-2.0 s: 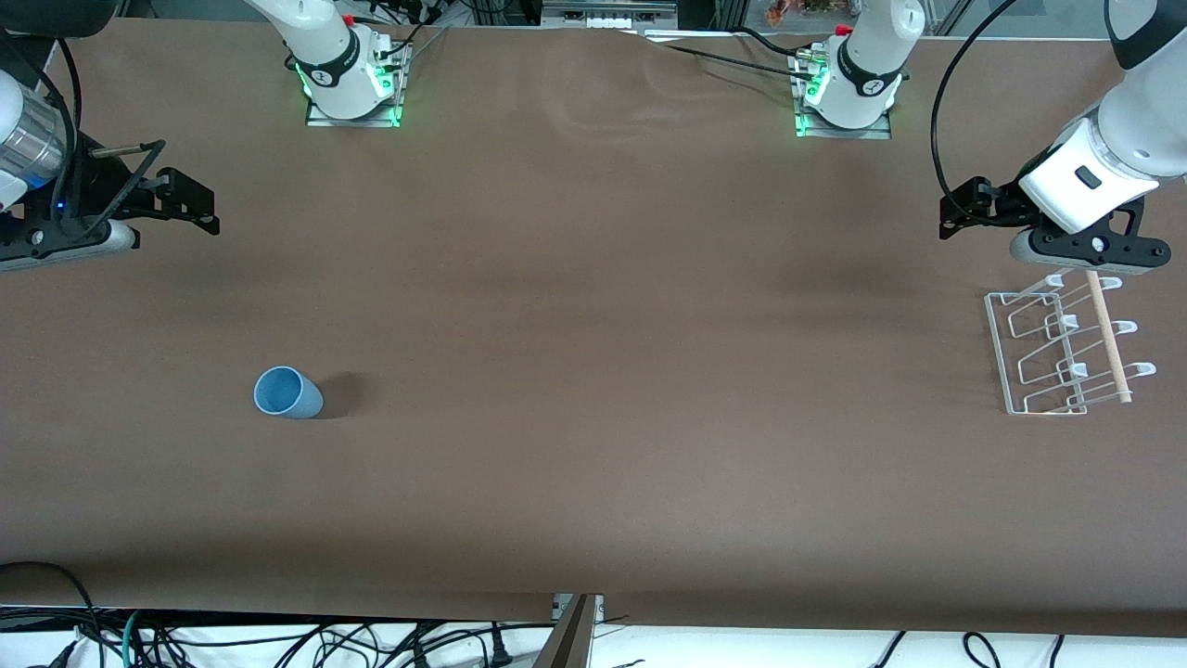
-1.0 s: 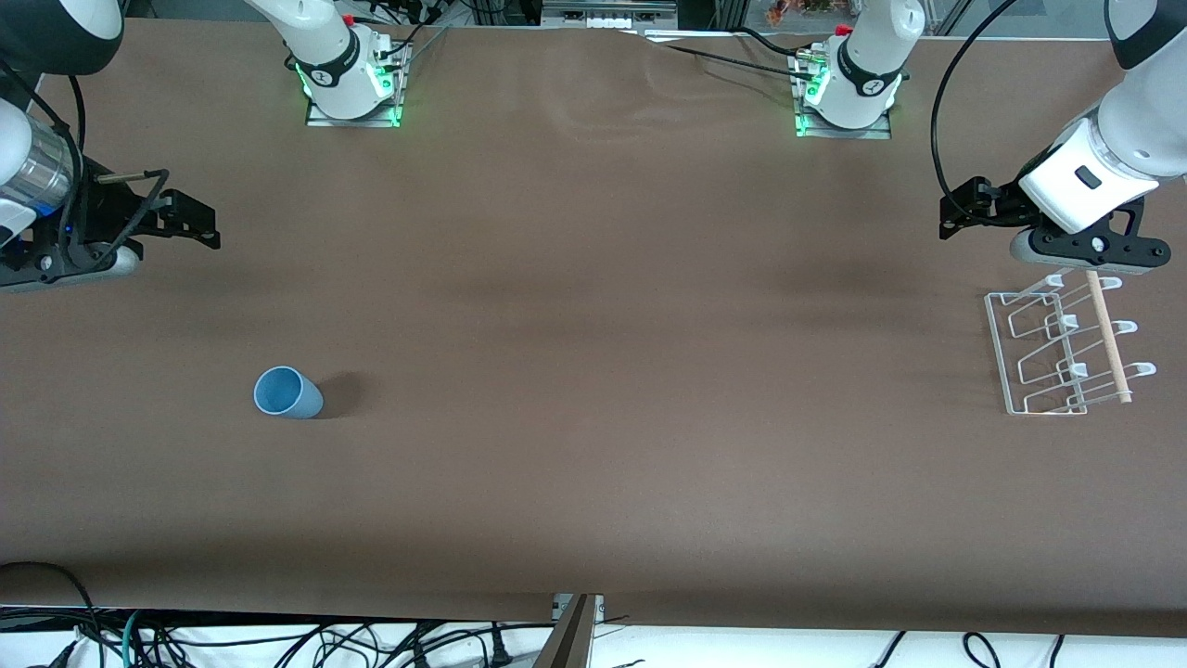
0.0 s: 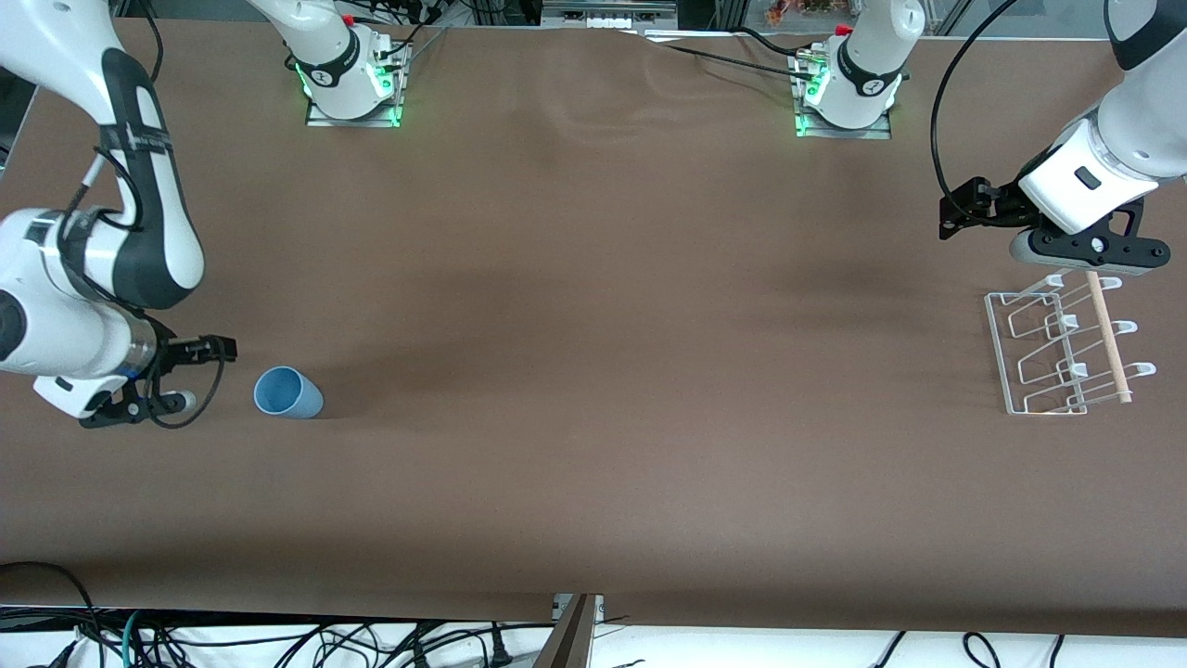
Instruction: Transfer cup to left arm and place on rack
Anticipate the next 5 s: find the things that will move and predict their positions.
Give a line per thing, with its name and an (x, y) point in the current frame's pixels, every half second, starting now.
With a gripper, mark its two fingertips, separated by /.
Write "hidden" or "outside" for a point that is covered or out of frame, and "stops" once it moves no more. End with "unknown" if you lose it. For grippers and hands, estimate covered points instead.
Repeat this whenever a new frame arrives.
blue cup: (287, 392) (287, 392) (287, 392) (289, 393) (296, 402) (341, 401) (476, 380) (601, 338) (679, 291) (702, 275) (707, 272)
robot's left gripper: (944, 232)/(1015, 241) (944, 232)/(1015, 241) (944, 232)/(1015, 241) (943, 232)/(1015, 241) (944, 232)/(1015, 241) (943, 232)/(1015, 241) (921, 227)/(987, 238) (856, 220)/(906, 252) (790, 218)/(827, 270) (739, 253)/(765, 316) (716, 250)/(739, 316)
robot's right gripper: (170, 366)/(228, 356) (187, 390)/(244, 383) (211, 390)/(265, 385) (238, 404)/(282, 401) (279, 406)/(283, 406) (327, 398)/(329, 399) (468, 367)/(470, 369) (599, 326)/(601, 328) (676, 276)/(677, 278) (698, 262)/(700, 265) (703, 263)/(705, 265)

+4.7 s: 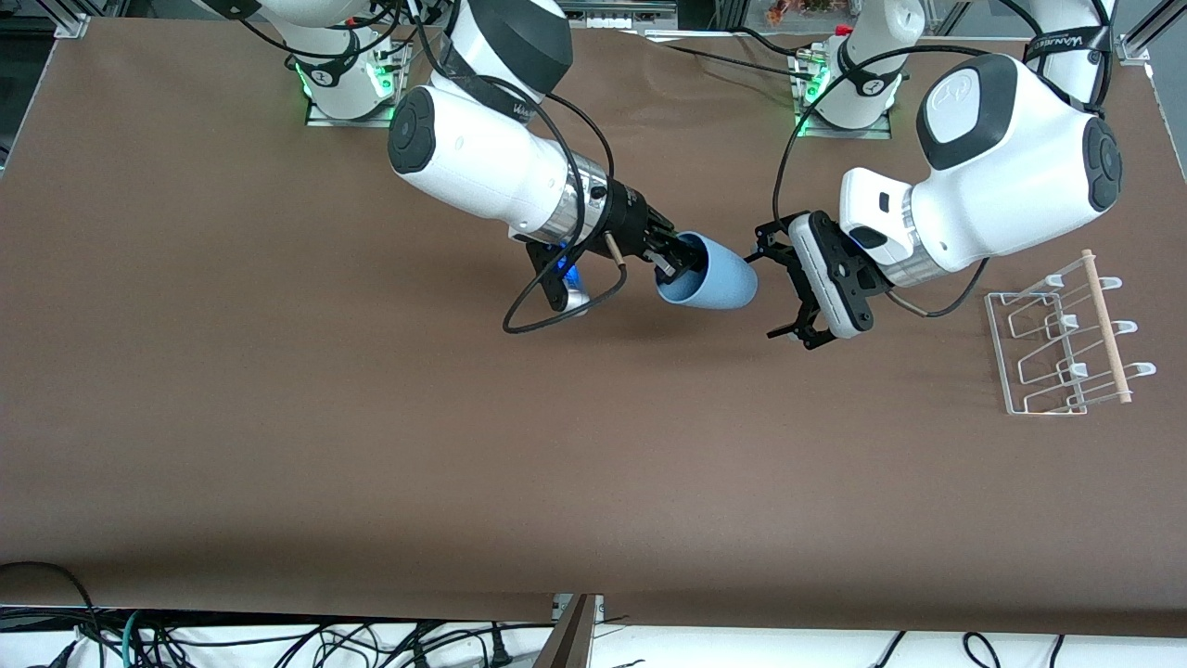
blue cup: (707, 273) (708, 272) (709, 271) (713, 270) (719, 265) (787, 263) (863, 266) (979, 289) (1067, 315) (1122, 341) (1133, 342)
robot's left gripper: (741, 265)/(769, 329) (708, 245)/(729, 313) (705, 244)/(721, 313) (708, 251)/(719, 310) (715, 248)/(723, 304) (741, 239)/(747, 295) (868, 241)/(873, 292) (989, 260)/(1004, 308) (1070, 282)/(1096, 329) (1110, 322)/(1137, 368) (1128, 318)/(1156, 361)
robot's right gripper: (702, 261)/(703, 263) (704, 263)/(706, 265) (705, 262)/(707, 265) (706, 261)/(708, 264) (700, 259)/(709, 272) (671, 247)/(698, 293) (507, 286)/(518, 348) (293, 266)/(304, 322) (192, 246)/(221, 287) (200, 207)/(262, 228) (152, 219)/(222, 229)

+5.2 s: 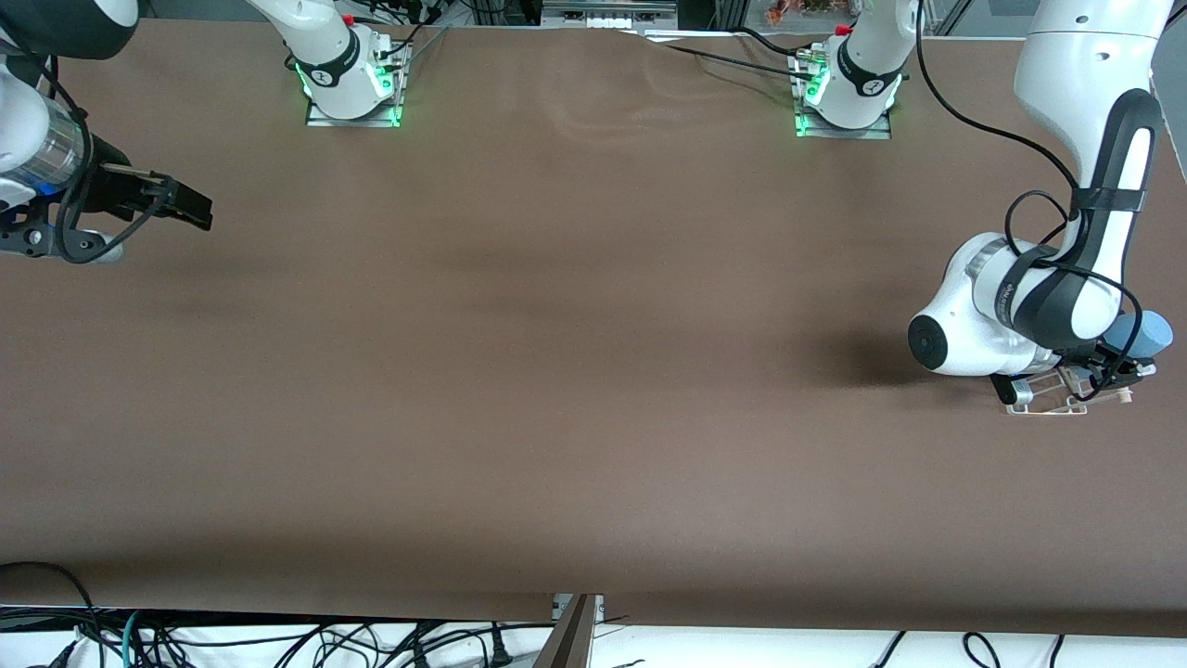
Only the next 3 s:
blue cup: (1131, 340) (1116, 343) (1113, 347) (1056, 373) stops
robot's left gripper: (1122, 317)/(1148, 360) (1107, 322)/(1134, 363) (1104, 326)/(1131, 366) (1095, 322)/(1129, 372) (1091, 328)/(1141, 373) (1016, 309)/(1086, 334) (966, 282)/(1039, 302)

